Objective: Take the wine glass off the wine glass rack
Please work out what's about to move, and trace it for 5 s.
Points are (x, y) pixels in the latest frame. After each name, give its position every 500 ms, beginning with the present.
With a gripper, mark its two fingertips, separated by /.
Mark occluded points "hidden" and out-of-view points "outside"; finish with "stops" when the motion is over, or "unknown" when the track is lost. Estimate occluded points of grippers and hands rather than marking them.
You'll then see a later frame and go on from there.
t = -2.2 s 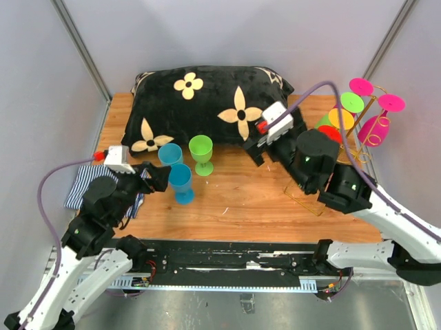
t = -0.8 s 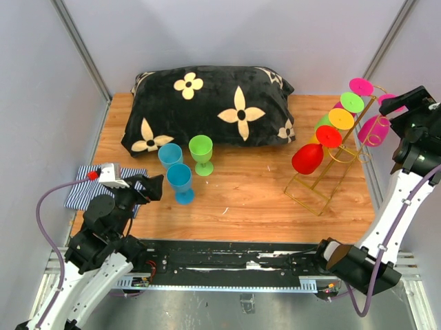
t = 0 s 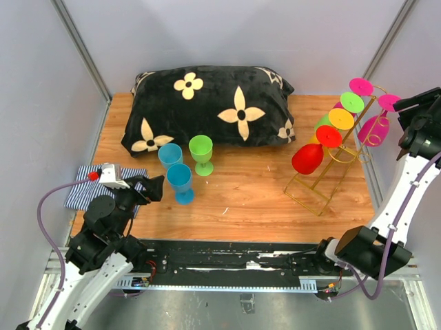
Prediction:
magenta wine glass: (379, 122) (379, 122) (379, 122) (381, 122) (389, 123) (400, 124) (407, 124) (414, 125) (414, 124) (391, 119) (347, 119)
robot's right gripper: (401, 102)/(409, 119) (401, 102)/(407, 115) (399, 102)/(404, 113) (396, 104)/(399, 109) (401, 103)/(402, 103) (404, 102)/(404, 102) (408, 102)/(408, 102) (410, 101)/(410, 101) (414, 103)/(414, 104) (389, 116)/(389, 116) (345, 116)/(346, 116)

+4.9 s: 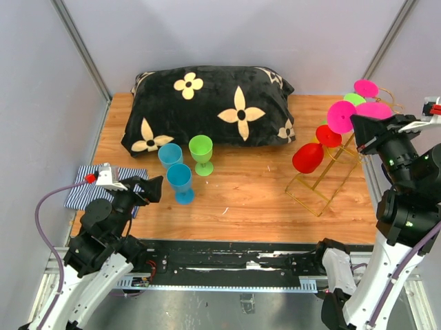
magenta wine glass: (360, 115) (312, 130) (282, 153) (251, 177) (228, 194) (226, 188) (222, 189) (221, 189) (219, 187) (218, 196) (219, 207)
robot's left gripper: (137, 176)/(161, 175) (136, 176)/(160, 175) (142, 174)/(163, 176) (174, 171)/(185, 183) (198, 186)/(204, 194) (215, 198)/(217, 203) (216, 199)/(216, 199) (214, 199)/(214, 200) (212, 197)/(214, 202) (199, 190)/(205, 200) (197, 187)/(204, 197)
robot's right gripper: (354, 114)/(354, 114) (318, 135)/(318, 135) (297, 152)/(298, 151) (252, 185)/(252, 185) (227, 198)/(227, 198) (226, 192)/(226, 192) (228, 198)/(230, 193) (225, 207)/(226, 204) (224, 212)/(224, 212) (231, 228)/(231, 228) (239, 240)/(239, 239)

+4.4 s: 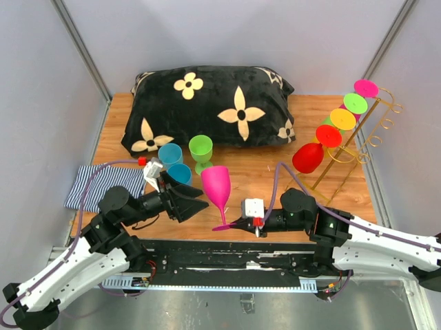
magenta wine glass: (218, 193) (219, 204) (220, 216) (220, 223) (217, 216) (211, 194) (206, 183) (208, 176) (206, 173) stops
robot's left gripper: (203, 192)/(209, 202) (194, 186)/(201, 196) (209, 199)/(214, 208) (211, 216)/(211, 218) (210, 213)/(210, 214) (206, 187)/(206, 188) (212, 178)/(213, 178) (218, 173)/(218, 173) (217, 170)/(218, 170) (212, 168)/(222, 173) (202, 160)/(224, 170)
robot's right gripper: (230, 225)/(230, 225) (237, 237)/(237, 237) (240, 241)/(240, 241) (241, 241)/(241, 240) (240, 241)/(238, 229) (238, 243)/(237, 220) (237, 244)/(239, 215) (237, 245)/(240, 214) (237, 243)/(241, 212) (238, 232)/(248, 205) (238, 202)/(259, 181)

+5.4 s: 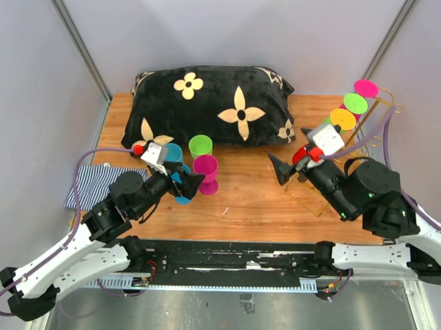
robot's left gripper: (182, 164)/(205, 174) (171, 173)/(194, 179) (165, 177)/(186, 181) stops
robot's right gripper: (267, 151)/(298, 128) (320, 122)/(355, 118) (332, 130)/(353, 136) (330, 133)/(345, 138) (333, 135)/(344, 138) (333, 135)/(340, 137) (335, 136)/(337, 136) (333, 136)/(339, 138) (330, 132)/(337, 136) (330, 133)/(333, 135) (334, 134)/(335, 135)

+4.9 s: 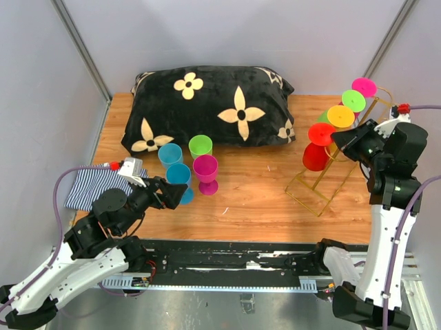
red wine glass: (318, 148) (322, 147) (324, 147) (325, 146) (322, 145) (316, 143) (310, 142) (304, 140) (288, 145) (260, 166) (242, 183)
robot's left gripper: (165, 179)/(186, 183) (165, 180)/(186, 184) (165, 180)/(186, 184) (165, 180)/(185, 184) (164, 180)/(185, 184) (165, 180)/(186, 184) (165, 180)/(186, 183) (166, 180)/(186, 183) (169, 176)/(186, 181) (198, 177)/(209, 186) (222, 184)/(226, 194)
robot's right gripper: (334, 134)/(335, 135) (336, 135)/(337, 136) (339, 139)/(339, 139) (342, 137)/(342, 137) (339, 133)/(339, 134) (333, 130)/(333, 130) (326, 129)/(326, 129) (320, 128)/(320, 128) (310, 131)/(310, 131) (265, 159)/(266, 159) (248, 181)/(248, 181)

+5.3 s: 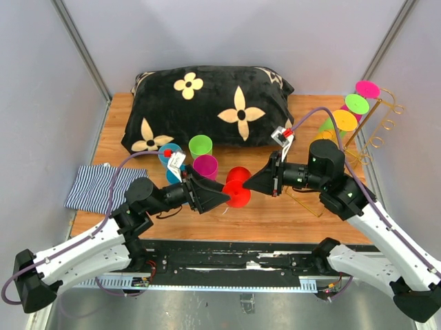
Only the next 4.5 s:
red wine glass: (238, 186) (237, 186) (237, 182) (234, 184) (226, 206) (226, 213) (226, 217) (225, 221) (216, 213) (206, 209)
robot's left gripper: (226, 188)/(230, 196) (229, 194)/(229, 194) (227, 194)/(227, 194) (216, 185)/(222, 197) (194, 175)/(205, 189) (213, 185)/(223, 198) (223, 203)/(225, 209) (221, 215)/(221, 216) (211, 205)/(211, 206) (207, 203)/(207, 204)
robot's right gripper: (243, 185)/(243, 185) (242, 190)/(243, 188) (238, 204)/(241, 199) (235, 212)/(235, 212) (241, 239)/(241, 238) (242, 233)/(242, 233) (245, 233)/(245, 233) (245, 237)/(245, 236) (247, 241)/(244, 231) (248, 235)/(248, 221)

